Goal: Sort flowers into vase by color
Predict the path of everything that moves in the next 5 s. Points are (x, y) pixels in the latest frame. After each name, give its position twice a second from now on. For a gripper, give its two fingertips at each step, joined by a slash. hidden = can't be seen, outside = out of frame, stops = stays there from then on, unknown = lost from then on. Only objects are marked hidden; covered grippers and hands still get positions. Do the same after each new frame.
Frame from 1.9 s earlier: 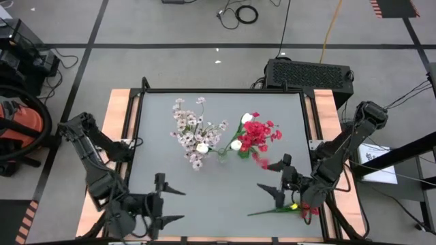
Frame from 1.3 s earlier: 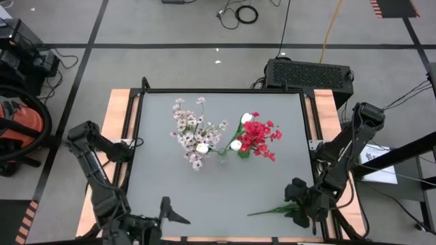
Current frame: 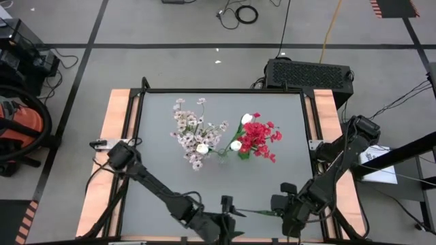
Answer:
red carnation bunch with green stem: (281, 214) (280, 213) (279, 213) (273, 210) (260, 204) (247, 197) (276, 209) (286, 214) (285, 214) (300, 159) (296, 151)
robot's left gripper: (245, 217)/(243, 233) (244, 207)/(243, 219) (241, 199)/(240, 206) (240, 206)/(239, 207) (233, 202)/(233, 202) (192, 197)/(192, 197) (213, 199)/(213, 200) (226, 204)/(226, 204) (229, 194)/(229, 198) (201, 185)/(205, 197) (198, 199)/(199, 210)
robot's right gripper: (280, 216)/(280, 215) (275, 213)/(275, 213) (276, 214)/(276, 214) (275, 212)/(275, 211) (270, 212)/(269, 202) (290, 198)/(292, 186) (251, 199)/(254, 186) (266, 224)/(265, 205) (263, 205)/(263, 204) (282, 157)/(282, 157) (296, 147)/(296, 147)

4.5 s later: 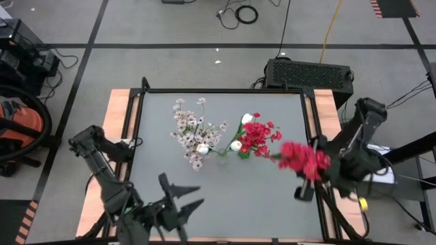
red carnation bunch with green stem: (300, 159) (296, 151) (291, 144) (283, 138) (267, 140) (263, 137) (259, 137) (257, 138) stops
robot's left gripper: (201, 185)/(205, 197) (198, 199)/(199, 210) (201, 204)/(201, 216) (201, 205)/(201, 217) (201, 206)/(201, 218) (201, 206)/(201, 218) (201, 206)/(201, 218) (201, 207)/(201, 218) (199, 208)/(199, 220) (186, 209)/(186, 219) (182, 202)/(182, 204)
robot's right gripper: (282, 157)/(282, 157) (296, 147)/(296, 147) (286, 143)/(286, 143) (269, 138)/(269, 138) (260, 140)/(260, 140) (262, 138)/(262, 138) (259, 139)/(260, 138) (252, 142)/(254, 140) (259, 151)/(263, 142) (274, 160)/(275, 152) (278, 165)/(278, 165)

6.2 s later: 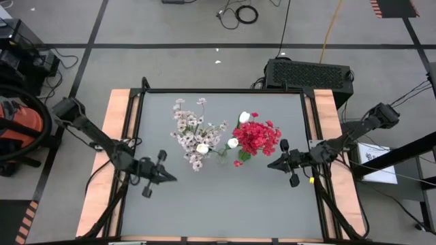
robot's left gripper: (177, 181)/(177, 181) (173, 168)/(173, 168) (171, 163)/(171, 163) (167, 161)/(167, 161) (167, 159)/(167, 159) (170, 150)/(170, 150) (170, 149)/(170, 149) (170, 146)/(170, 146) stops
robot's right gripper: (268, 167)/(268, 167) (269, 167)/(269, 167) (269, 162)/(269, 162) (272, 153)/(272, 153) (274, 152)/(274, 152) (273, 145)/(273, 145) (273, 145)/(273, 145) (272, 146)/(272, 146) stops

